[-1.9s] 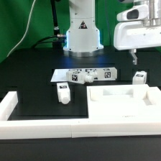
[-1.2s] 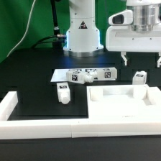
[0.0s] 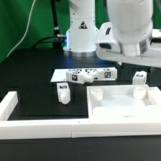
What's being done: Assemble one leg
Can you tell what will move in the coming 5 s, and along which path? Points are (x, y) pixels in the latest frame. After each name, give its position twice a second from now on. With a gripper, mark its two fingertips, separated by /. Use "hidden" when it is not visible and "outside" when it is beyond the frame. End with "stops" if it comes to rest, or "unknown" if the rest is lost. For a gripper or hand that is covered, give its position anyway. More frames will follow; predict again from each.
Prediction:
white table leg: (140, 79) (140, 79) (140, 79) (140, 79) (140, 79) (140, 79) (140, 79) (132, 68) (126, 58) (124, 56) (133, 57)
gripper: (125, 68)/(148, 71) (123, 69)/(146, 71) (125, 76)/(147, 79) (128, 76)/(150, 79) (127, 74)/(148, 77) (126, 78)/(147, 82) (132, 79)/(148, 82) (132, 75)/(142, 76) (119, 59)/(130, 60) (116, 56)/(127, 55) (131, 48)/(144, 46)

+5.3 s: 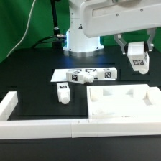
white table leg: (139, 57) (149, 60) (153, 67) (151, 76) (154, 85) (156, 88) (155, 88) (154, 86) (155, 93) stops
gripper: (130, 53)/(144, 51) (138, 52)/(154, 49) (145, 58)/(160, 56) (142, 63)/(157, 62) (147, 76)/outside (150, 78)/outside (149, 77)/outside (147, 76)/(160, 75) (149, 83)/outside (150, 84)/outside (141, 83)/outside

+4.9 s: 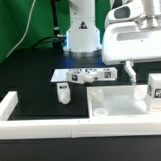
white table leg: (156, 93) (156, 93) (155, 94) (154, 93) (153, 93) (152, 93) (152, 93) (155, 93) stops
gripper: (141, 83)/outside (140, 87)/outside (145, 88)/outside (147, 86)/outside (149, 85)/(156, 89) (143, 85)/outside (137, 87)/outside (147, 86)/outside (149, 87)/outside (149, 85)/(157, 89) (146, 84)/(158, 91)

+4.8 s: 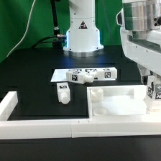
gripper: (149, 85)/(156, 89) (144, 84)/outside (138, 89)/outside (146, 92)/outside (149, 90)/outside (155, 90)/outside (145, 91)/outside (138, 95)/outside (145, 95)/outside (148, 94)/(160, 97) (147, 93)/(156, 99)

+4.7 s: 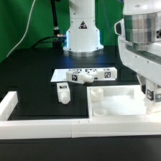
gripper: (148, 94)/(156, 98) (143, 93)/outside (140, 94)/outside (142, 94)/outside (150, 93)/outside (150, 92)/(159, 97) (143, 91)/outside (140, 93)/outside (146, 94)/outside (150, 93)/outside (150, 92)/(158, 97)

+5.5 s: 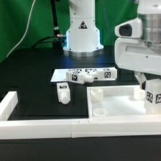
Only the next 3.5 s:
gripper: (148, 90)/outside (144, 90)/outside (145, 94)/outside (150, 92)/outside (152, 91)/outside (153, 91)/(159, 96) (157, 91)/(156, 96) (157, 87)/(156, 99)

